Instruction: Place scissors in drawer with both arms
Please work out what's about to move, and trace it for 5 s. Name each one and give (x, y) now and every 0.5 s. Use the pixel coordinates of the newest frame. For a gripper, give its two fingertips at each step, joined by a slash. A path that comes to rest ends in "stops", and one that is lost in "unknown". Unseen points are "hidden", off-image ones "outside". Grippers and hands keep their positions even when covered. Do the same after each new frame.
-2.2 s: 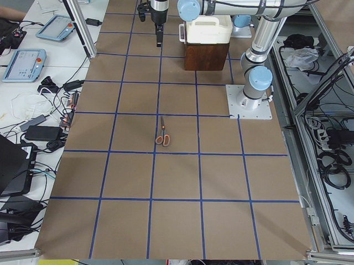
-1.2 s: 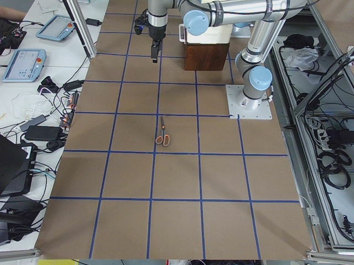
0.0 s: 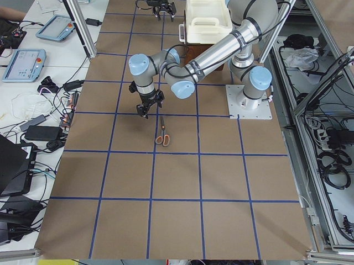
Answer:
orange-handled scissors: (163, 134) (163, 134) (163, 134) (163, 134) (163, 134) (163, 134) (163, 134) (162, 135) (159, 132) (156, 130) (152, 128)
wooden drawer with white handle: (197, 36) (197, 36) (197, 36) (197, 36) (197, 36) (197, 36) (197, 36) (197, 36) (192, 36) (186, 36) (181, 36)
left gripper: (147, 118)/(160, 108) (147, 123)/(162, 116) (148, 129)/(164, 124) (149, 132)/(165, 128) (151, 132)/(166, 128) (153, 133)/(168, 128) (156, 133)/(165, 130) (159, 133)/(162, 132) (156, 130)/(159, 129) (153, 128)/(156, 127) (150, 125)/(153, 125)
right gripper: (159, 20)/(172, 21) (163, 25)/(175, 23) (167, 30)/(178, 26) (169, 33)/(180, 28) (171, 34)/(181, 29) (172, 35)/(181, 30) (173, 36)/(181, 32) (174, 38)/(181, 33) (170, 37)/(176, 33) (167, 37)/(171, 34) (163, 36)/(166, 35)

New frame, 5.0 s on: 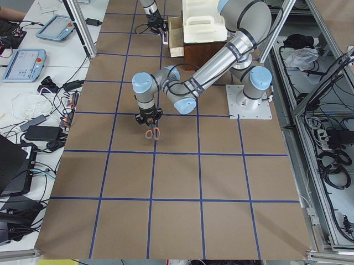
orange-handled scissors: (152, 128) (150, 115) (147, 102) (145, 90) (146, 79) (148, 67) (156, 55) (163, 43) (169, 34) (170, 38) (170, 42)
wooden drawer with white handle: (181, 36) (178, 37) (174, 37) stops
left gripper: (150, 125)/(153, 125) (147, 112)/(151, 112) (145, 99)/(149, 99) (143, 87)/(148, 87) (144, 76)/(148, 76) (146, 65)/(151, 65) (154, 53)/(158, 53) (161, 41)/(165, 41) (167, 32)/(171, 32) (167, 34)/(173, 33) (167, 36)/(174, 35)
right gripper: (163, 36)/(166, 35) (159, 36)/(162, 34) (155, 36)/(158, 34) (150, 35)/(155, 32) (146, 31)/(154, 28) (142, 29)/(153, 25) outside outside outside outside outside

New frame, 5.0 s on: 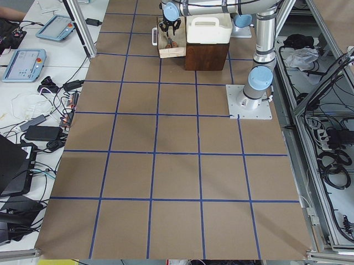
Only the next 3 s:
left gripper: (167, 36)/(174, 35) (161, 31)/(174, 29) (158, 36)/(170, 29) (155, 42)/(166, 31) (158, 43)/(163, 36) (160, 44)/(161, 40) (162, 46)/(163, 42)

